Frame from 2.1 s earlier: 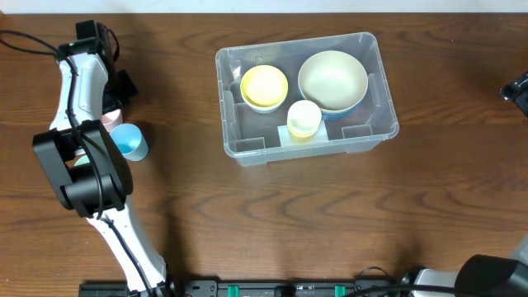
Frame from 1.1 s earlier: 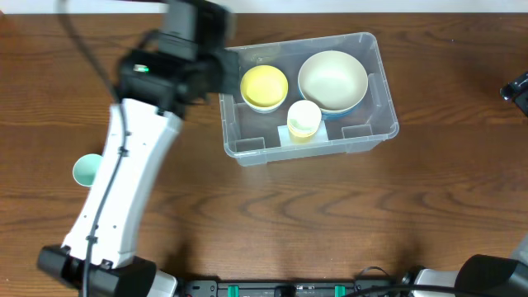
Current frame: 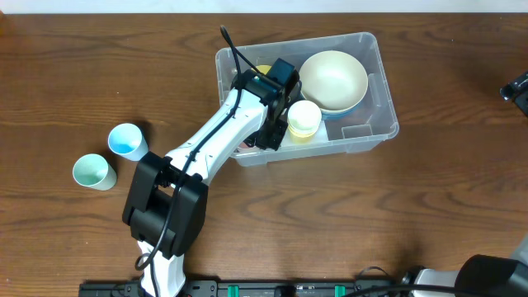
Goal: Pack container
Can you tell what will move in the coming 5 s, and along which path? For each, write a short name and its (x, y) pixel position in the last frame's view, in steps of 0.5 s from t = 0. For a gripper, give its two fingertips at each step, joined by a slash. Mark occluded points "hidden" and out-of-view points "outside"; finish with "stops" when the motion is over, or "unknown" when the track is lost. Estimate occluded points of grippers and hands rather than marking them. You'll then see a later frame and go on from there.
blue cup: (129, 142) hidden hidden hidden hidden (134, 150) (185, 127) (236, 104) (268, 103) (250, 138) (249, 139)
robot's left gripper: (259, 142)/(260, 142) (253, 131)/(273, 140) (220, 99)/(245, 105) (130, 115)/(156, 108) (133, 140)/(157, 132) (149, 147)/(150, 147) (173, 128)/(174, 128) (241, 110)/(242, 111) (262, 137)/(263, 137) (242, 130)/(272, 149) (179, 110)/(222, 117)

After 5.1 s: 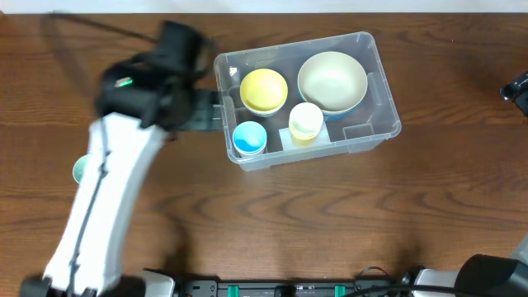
mint green cup: (94, 172) hidden (90, 167) (81, 159) (81, 159) (83, 159) (91, 159) (95, 158) hidden hidden (258, 142)
robot's left gripper: (152, 115)/(200, 115) (98, 153)/(140, 132) (97, 176)/(132, 151) (106, 177)/(134, 156) (111, 159)/(140, 141) (72, 154)/(104, 133) (99, 156)/(106, 151) (125, 136)/(126, 135) (210, 110)/(211, 110) (262, 139)/(263, 139) (244, 135)/(266, 149)

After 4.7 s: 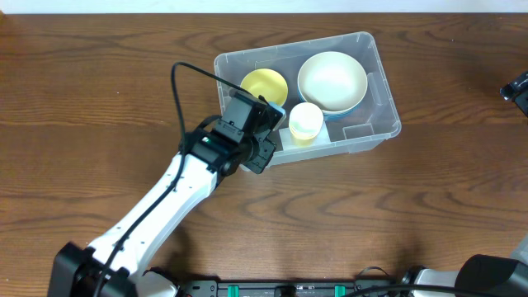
mint green cup: hidden (258, 142) (260, 141) hidden (260, 141) (259, 140) (245, 120) (241, 111) stops
clear plastic bin: (305, 100) (306, 102) (306, 102) (306, 102) (306, 102) (306, 102) (301, 94) (299, 90) stops
robot's left gripper: (262, 144)/(263, 145) (234, 128)/(269, 149) (222, 127)/(263, 145) (265, 174)/(279, 182) (275, 188)/(275, 189) (268, 181)/(268, 181) (253, 155)/(254, 155) (243, 147)/(244, 147) (268, 156)/(268, 156) (320, 164)/(321, 165) (348, 155)/(349, 155)

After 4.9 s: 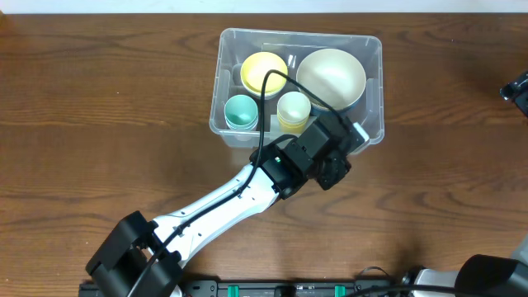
robot's left gripper: (344, 156)/(345, 156) (353, 160)/(354, 160) (361, 155)/(361, 156) (360, 149)/(361, 150) (357, 133)/(358, 133) (337, 147)/(338, 147) (254, 133)/(292, 171) (157, 166)/(209, 197) (89, 186)/(151, 185) (139, 148)/(191, 157) (158, 156)/(203, 166)

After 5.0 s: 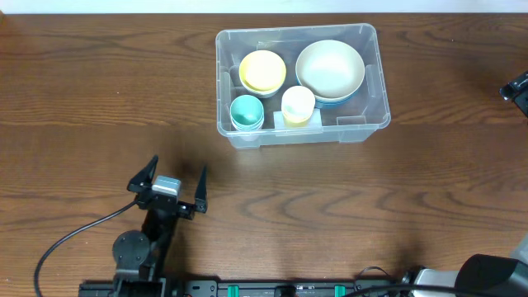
robot's right gripper: (513, 89)/outside (513, 89)/outside (513, 89)/outside (513, 89)/outside (444, 76)/(484, 104) (368, 63)/(415, 75) (419, 97)/(468, 115) (416, 127)/(461, 137) (386, 155)/(434, 150) (375, 166)/(420, 160) (374, 169)/(420, 160)

